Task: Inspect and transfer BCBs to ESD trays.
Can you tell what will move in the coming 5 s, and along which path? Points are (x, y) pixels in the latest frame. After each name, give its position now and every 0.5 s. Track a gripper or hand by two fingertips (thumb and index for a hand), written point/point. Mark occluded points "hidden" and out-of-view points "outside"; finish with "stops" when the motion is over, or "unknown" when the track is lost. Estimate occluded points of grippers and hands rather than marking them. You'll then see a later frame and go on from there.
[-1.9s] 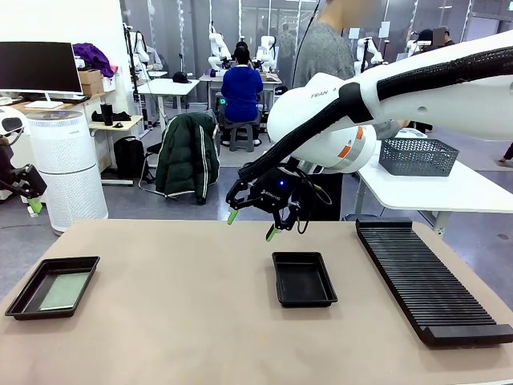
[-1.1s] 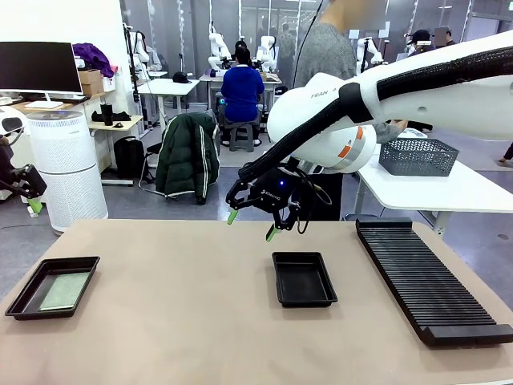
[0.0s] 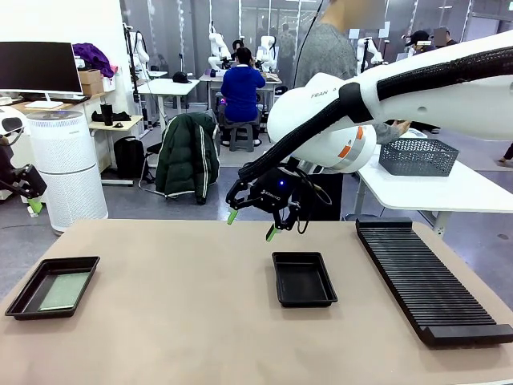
hand on the left: (403, 127)/(411, 122) outside outside outside outside outside outside outside (261, 197)/(256, 202) (267, 207)/(263, 212) (276, 213)/(272, 218)
hand on the right: outside outside outside outside outside outside (426, 245)/(424, 249) (425, 251)/(427, 256) (420, 195)/(423, 204) (368, 191)/(372, 197) (337, 189)/(341, 193)
robot's right gripper: (265, 238)/(230, 222) (265, 238)/(230, 222) (265, 238)/(230, 222) (265, 238)/(230, 222) (265, 238)/(230, 222) (265, 238)/(230, 222) (265, 238)/(230, 222) (265, 238)/(230, 222) (265, 238)/(230, 222) (271, 232)/(235, 217) (327, 194)/(289, 185)

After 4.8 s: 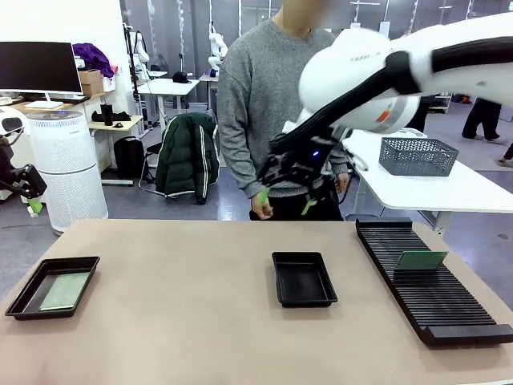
hand on the left: (271, 213)/(267, 218) (283, 212)/(279, 217) (299, 210)/(295, 215) (319, 208)/(315, 212) (340, 205)/(335, 209) stops
robot's right gripper: (300, 212)/(262, 200) (372, 164)/(334, 160) (433, 120)/(406, 125) (482, 108)/(477, 118) (493, 94)/(509, 111) (487, 91)/(508, 107) (488, 91)/(510, 106) (470, 115)/(493, 132) (438, 178)/(458, 202) (422, 208)/(439, 234) (419, 219)/(435, 245)

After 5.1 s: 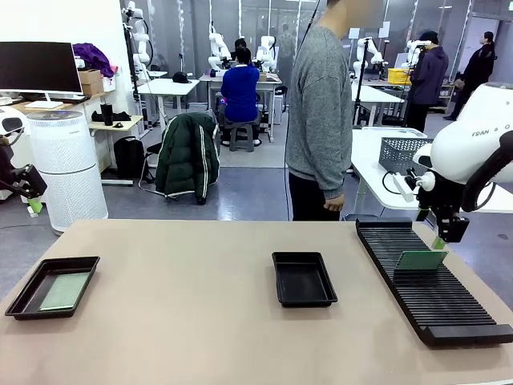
green circuit board: (422, 260) (422, 260) (422, 260) (422, 260) (422, 260) (422, 261) (422, 262) (422, 262) (425, 258) (437, 239) (457, 208)
hand on the left: (343, 206)/(338, 210) (343, 207)/(338, 211) (342, 207)/(338, 211) (345, 208)/(340, 212) (354, 209)/(349, 213) (359, 209)/(354, 213) (360, 205)/(355, 209) (358, 199)/(353, 203) (351, 195)/(346, 199) (346, 194)/(342, 198) (345, 194)/(340, 198)
robot's right gripper: (420, 221)/(436, 247) (427, 237)/(441, 263) (423, 242)/(435, 268) (421, 249)/(430, 270) (422, 253)/(428, 267) (422, 255)/(424, 262) (423, 256)/(423, 257) (424, 256)/(424, 257) (425, 255)/(425, 255) (436, 233)/(436, 234) (458, 202)/(458, 202)

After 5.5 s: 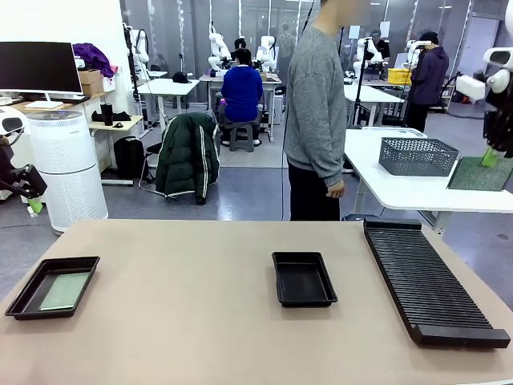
green circuit board: (480, 174) (492, 149) (493, 148) (493, 148) (479, 153) (417, 174) (357, 207) (316, 240) (306, 258) (304, 263) (303, 268)
hand on the left: (344, 193)/(339, 197) (341, 198)/(337, 202) (343, 202)/(339, 206) (345, 208)/(340, 212) (347, 210)/(342, 214) (348, 211)/(344, 215) (348, 211)/(343, 215) (346, 212)/(341, 216) outside outside outside
robot's right gripper: (484, 164)/(485, 164) (498, 138)/(498, 139) (498, 138)/(498, 138) (498, 138)/(498, 138) (490, 140)/(491, 140) (422, 162)/(422, 162) (358, 194)/(357, 194) (318, 227)/(318, 227) (310, 249)/(309, 249) (310, 258)/(310, 257) (308, 259)/(307, 259)

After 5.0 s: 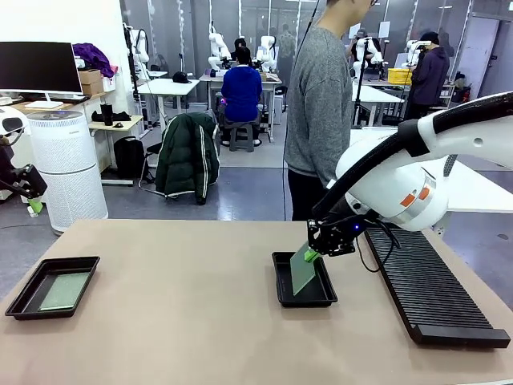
green circuit board: (303, 268) (302, 265) (299, 265) (297, 269) (296, 272) (296, 273) (298, 275) (299, 279) stops
robot's right gripper: (308, 259)/(307, 259) (309, 258)/(308, 258) (304, 257)/(303, 257) (301, 261)/(301, 261) (302, 265)/(301, 265) (301, 264)/(301, 264) (310, 269)/(298, 261) (321, 263)/(296, 249) (327, 254)/(298, 242) (334, 243)/(303, 233) (334, 243)/(304, 233)

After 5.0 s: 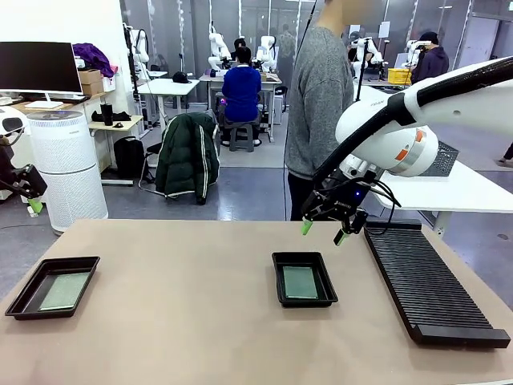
hand on the left: outside outside outside outside outside (346, 209)/(341, 213) (334, 201)/(329, 205) (319, 192)/(314, 196) (321, 189)/(316, 193) (331, 188)/(326, 192) (334, 188)/(329, 192)
robot's left gripper: (37, 211)/outside (37, 211)/outside (37, 211)/outside (37, 211)/outside (38, 210)/outside (78, 189)/(34, 192) (145, 200)/(99, 203) (215, 219)/(172, 224) (263, 235)/(223, 238) (292, 243)/(254, 244) (297, 257)/(261, 254)
robot's right gripper: (334, 243)/(304, 233) (334, 243)/(304, 233) (334, 243)/(304, 233) (334, 243)/(304, 233) (334, 243)/(304, 233) (359, 245)/(329, 230) (399, 252)/(372, 235) (422, 251)/(398, 235) (430, 251)/(408, 235) stops

